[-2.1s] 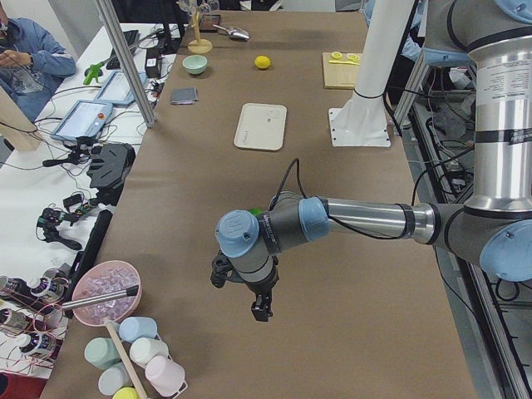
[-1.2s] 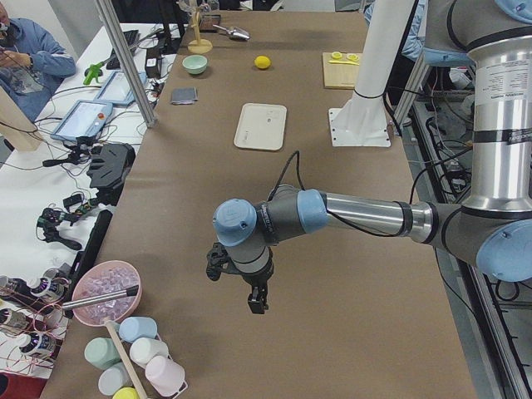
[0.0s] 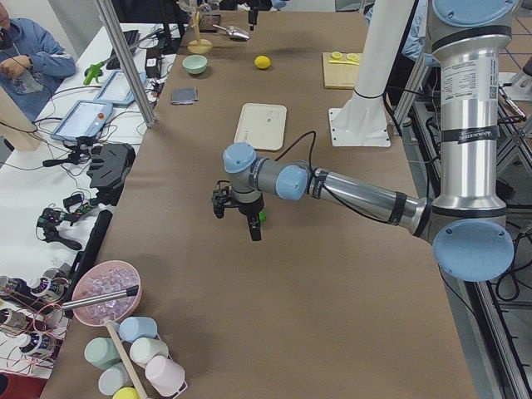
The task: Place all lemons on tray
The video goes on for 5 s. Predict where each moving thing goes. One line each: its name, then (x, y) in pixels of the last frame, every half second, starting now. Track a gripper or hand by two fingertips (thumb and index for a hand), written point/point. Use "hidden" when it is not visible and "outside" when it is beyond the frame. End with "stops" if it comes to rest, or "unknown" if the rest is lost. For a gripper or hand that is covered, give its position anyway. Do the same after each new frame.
yellow lemon: (263, 62) (263, 62) (263, 62) (263, 62) (263, 62) (263, 62) (260, 59) (257, 54) (251, 62) (245, 74) (253, 87)
green lemon: (257, 215) (257, 215) (257, 215) (257, 215) (257, 215) (256, 215) (251, 211) (245, 204) (235, 176) (227, 145) (237, 137)
robot's left gripper: (258, 240)/(255, 217) (253, 226)/(248, 205) (250, 216)/(245, 197) (256, 219)/(253, 200) (263, 225)/(261, 209) (264, 222)/(263, 213) (266, 220)/(265, 211) (256, 214)/(256, 205) (239, 182)/(239, 173) (237, 150)/(237, 142) (259, 134)/(256, 127)
robot's right gripper: (253, 32)/(256, 27) (257, 48)/(261, 42) (265, 62)/(266, 54) (267, 67)/(267, 58) (264, 69)/(264, 60) (262, 69)/(262, 60) (263, 68)/(264, 60) (259, 59)/(260, 54) (248, 58)/(249, 53) (244, 80)/(245, 75) (251, 99)/(251, 94)

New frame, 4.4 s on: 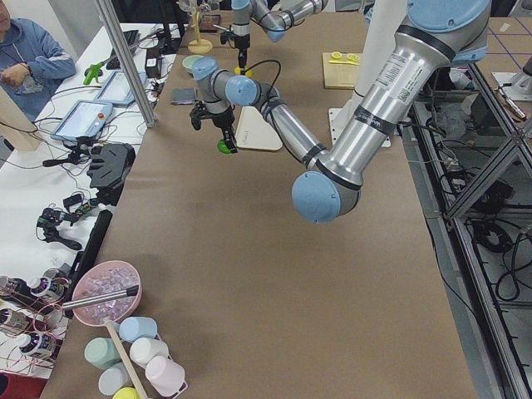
yellow lemon: (244, 72) (252, 85) (260, 99) (267, 109) stops
green lemon: (226, 146) (236, 138) (245, 129) (253, 122) (256, 120) (259, 116) (260, 120) (261, 124) (262, 129) stops
hand on the left: (18, 71)/(22, 80) (19, 71)/(23, 80) (19, 71)/(23, 80) (19, 71)/(23, 80) (19, 71)/(23, 79) (18, 69)/(23, 77) (16, 65)/(22, 73) (13, 61)/(20, 69) (11, 57)/(18, 65) (21, 64)/(28, 73) (35, 77)/(42, 86)
hand on the right: (12, 67)/(3, 75) (12, 68)/(3, 75) (12, 68)/(3, 75) (12, 68)/(3, 76) (12, 68)/(3, 75) (12, 66)/(3, 73) (11, 62)/(3, 67) (10, 58)/(3, 61) (9, 53)/(3, 54) stops
robot's left gripper: (236, 153)/(235, 145) (257, 135)/(254, 128) (263, 130)/(259, 123) (263, 127)/(258, 121) (266, 125)/(260, 119) (269, 120)/(263, 115) (270, 123)/(265, 117) (275, 128)/(267, 117) (261, 135)/(255, 122) (250, 176)/(248, 161) (248, 232)/(249, 212)
robot's right gripper: (244, 76)/(245, 71) (249, 98)/(250, 92) (261, 108)/(261, 103) (267, 113)/(267, 106) (254, 98)/(256, 91) (241, 70)/(245, 63) (241, 43)/(245, 37) (250, 26)/(251, 18) (254, 14)/(255, 5) (261, 7)/outside (263, 4)/outside

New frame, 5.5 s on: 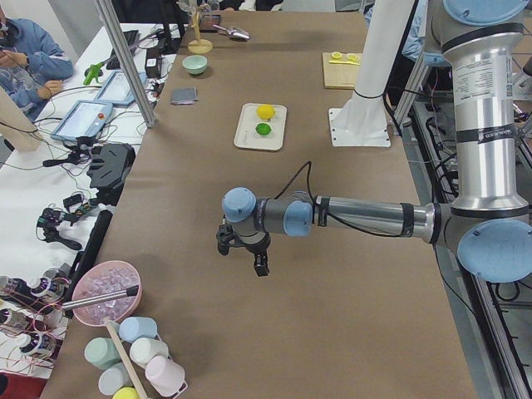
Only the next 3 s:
robot's left gripper: (266, 272)/(266, 246) (267, 293)/(269, 264) (275, 325)/(277, 292) (281, 334)/(282, 300) (280, 334)/(281, 300) (278, 329)/(278, 295) (277, 327)/(277, 294)

